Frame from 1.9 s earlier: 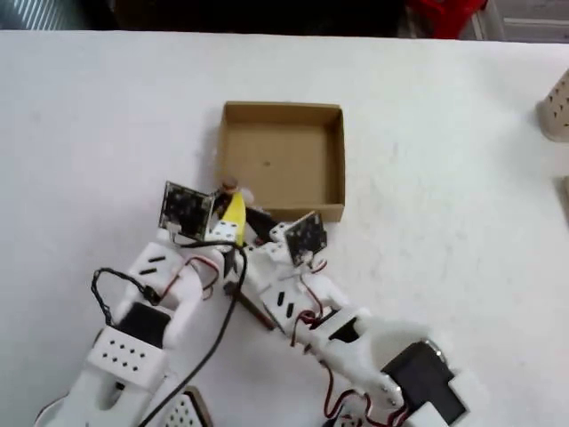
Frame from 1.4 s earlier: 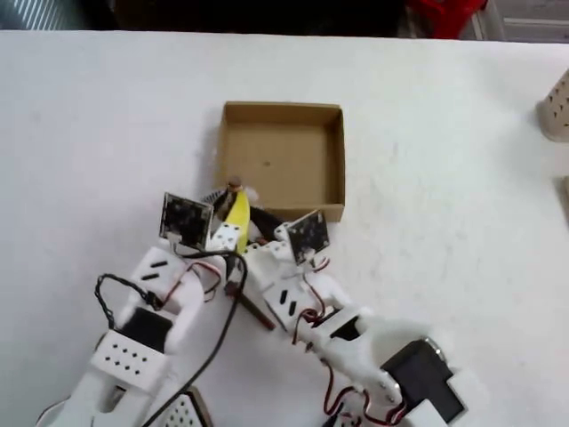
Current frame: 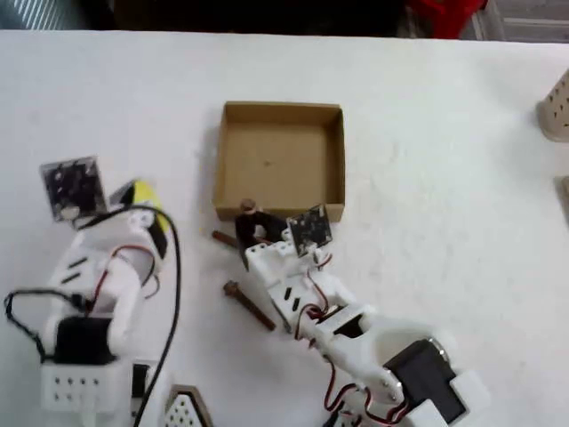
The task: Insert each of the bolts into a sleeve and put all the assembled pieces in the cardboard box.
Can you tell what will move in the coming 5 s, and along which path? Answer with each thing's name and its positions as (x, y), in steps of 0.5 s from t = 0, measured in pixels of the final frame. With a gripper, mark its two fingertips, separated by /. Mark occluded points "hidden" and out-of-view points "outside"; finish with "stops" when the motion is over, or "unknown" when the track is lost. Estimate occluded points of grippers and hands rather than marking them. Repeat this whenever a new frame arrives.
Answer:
rusty bolt: (249, 212) (274, 198) (306, 183) (313, 165) (311, 160) (313, 166) stops
black sleeve: (249, 213) (274, 198) (306, 181) (317, 166) hidden (312, 162) (317, 161) stops
left gripper: (134, 181)/(140, 180) (135, 240)/(141, 239) (133, 263)/(140, 263) (134, 267)/(140, 268) stops
right gripper: (241, 218)/(258, 213) (265, 203)/(282, 199) (298, 185)/(314, 182) (305, 162)/(321, 159) (302, 157)/(318, 155) (305, 165)/(322, 162) (312, 168)/(331, 166) (324, 185)/(343, 180) (314, 238)/(326, 222) (304, 249)/(311, 227) (301, 248)/(307, 229)

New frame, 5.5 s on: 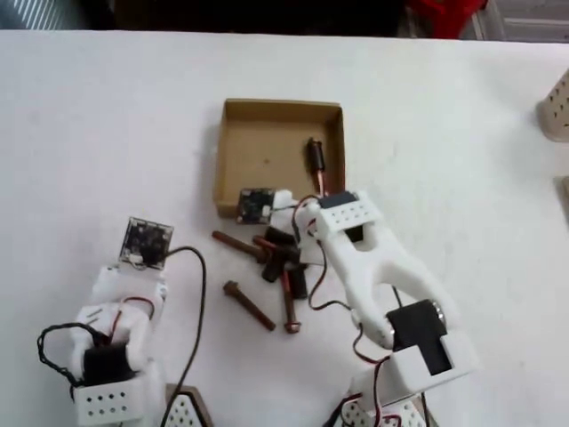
left gripper: (135, 269)/(141, 270) (135, 269)/(141, 270) (135, 269)/(141, 270) (135, 269)/(141, 270) (135, 269)/(141, 270) (135, 269)/(141, 270) (135, 269)/(141, 270) (142, 263)/(149, 264) (151, 256)/(159, 257) (201, 272)/(212, 275) (235, 295)/(251, 309)
right gripper: (300, 246)/(304, 231) (337, 252)/(346, 241) (399, 257)/(413, 252) (404, 255)/(418, 252) (407, 251)/(421, 249) (403, 249)/(418, 247) stops

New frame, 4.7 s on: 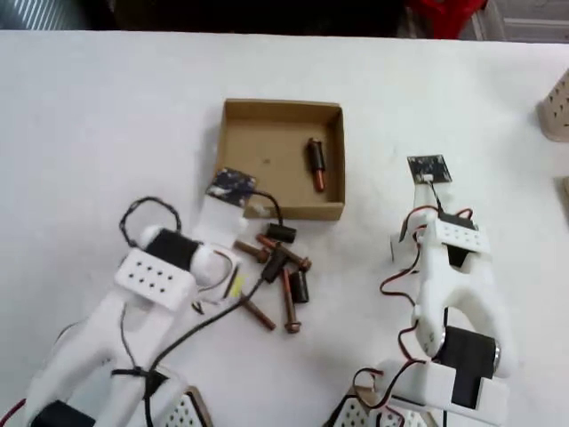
rusty bolt: (249, 305) (249, 305) (249, 305) (249, 305) (257, 293) (258, 292) (261, 289) hidden hidden hidden (193, 272)
rusty bolt: (240, 246) (240, 246) (240, 246) (241, 246) (243, 245) (246, 245) hidden hidden hidden (252, 250) (251, 251)
left gripper: (224, 281)/(236, 286) (240, 302)/(259, 320) (238, 299)/(263, 318) (241, 297)/(267, 315) (240, 282)/(268, 291) (246, 285)/(273, 292) (252, 284)/(280, 289) (254, 287)/(275, 291) (254, 292)/(268, 297) (231, 287)/(242, 291) (188, 264)/(200, 266)

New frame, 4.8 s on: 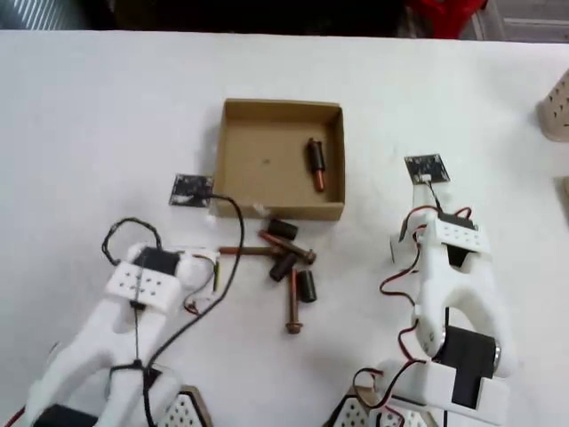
rusty bolt: (200, 283) (181, 256) (175, 253) (176, 253) (176, 253) (172, 252) (166, 250) (156, 250) (153, 249) stops
black sleeve: hidden hidden hidden hidden hidden hidden hidden hidden hidden (236, 195) (241, 206)
left gripper: (196, 275)/(208, 277) (176, 248)/(188, 249) (168, 246)/(197, 248) (169, 238)/(197, 239) (169, 234)/(194, 235) (167, 233)/(188, 233) (161, 229)/(179, 229) (149, 228)/(163, 226) (146, 227)/(159, 225) stops
right gripper: (404, 247)/(419, 246) (404, 247)/(419, 246) (404, 247)/(419, 246) (404, 247)/(419, 246) (404, 247)/(419, 246) (393, 246)/(408, 244) (367, 241)/(382, 239) (297, 230)/(313, 227) (258, 212)/(274, 207) (228, 200)/(245, 192) (232, 210)/(250, 203)

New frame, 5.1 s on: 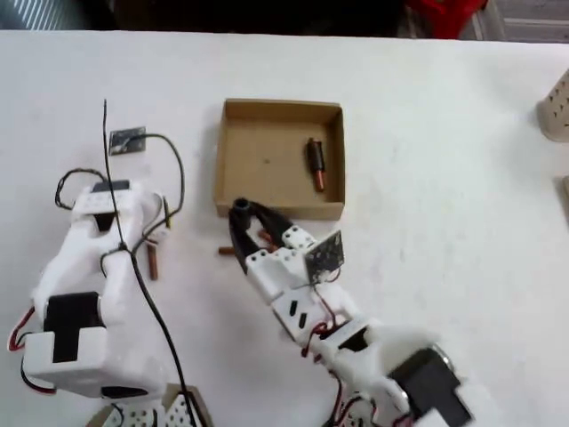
rusty bolt: (150, 248) (135, 228) (147, 194) (164, 174) (163, 140) (181, 120) (198, 169) (209, 197) (209, 199) (209, 200) (208, 204)
black sleeve: (242, 207) (219, 240) (219, 240) (219, 240) (219, 240) (219, 241) (219, 242) hidden hidden hidden hidden
left gripper: (143, 227)/(156, 225) (127, 210)/(140, 208) (139, 187)/(152, 185) (156, 169)/(172, 169) (152, 134)/(171, 130) (172, 115)/(189, 110) (190, 165)/(206, 162) (201, 191)/(219, 191) (200, 195)/(218, 195) (200, 196)/(218, 195) (200, 199)/(217, 199)
right gripper: (233, 212)/(251, 205) (211, 246)/(228, 237) stops

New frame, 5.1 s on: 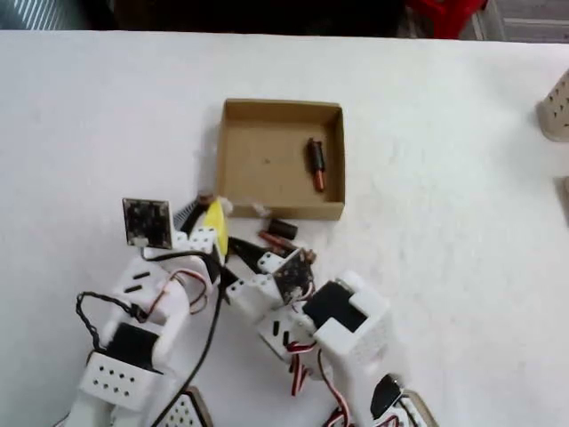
rusty bolt: (208, 206) (212, 222) (218, 234) (217, 233) (218, 239) (219, 244) (226, 238) (250, 219) (280, 198) (292, 167) (292, 147)
black sleeve: hidden hidden hidden (218, 243) (218, 244) (219, 245) (226, 239) (249, 219) (280, 198) hidden hidden
left gripper: (200, 200)/(217, 200) (204, 218)/(221, 218) (210, 231)/(227, 232) (203, 228)/(243, 235) (196, 233)/(245, 242) (164, 218)/(188, 221) (135, 226)/(143, 225) (139, 263)/(147, 263) (145, 280)/(153, 281) (147, 286)/(155, 286) (147, 286)/(155, 286)
right gripper: (209, 248)/(226, 240) (210, 249)/(227, 242) (214, 251)/(232, 245) (211, 249)/(228, 241) (210, 249)/(227, 241) (210, 250)/(227, 242) (217, 244)/(235, 236) (240, 223)/(258, 217) (271, 202)/(288, 197) (284, 169)/(300, 164) (284, 146)/(300, 141)

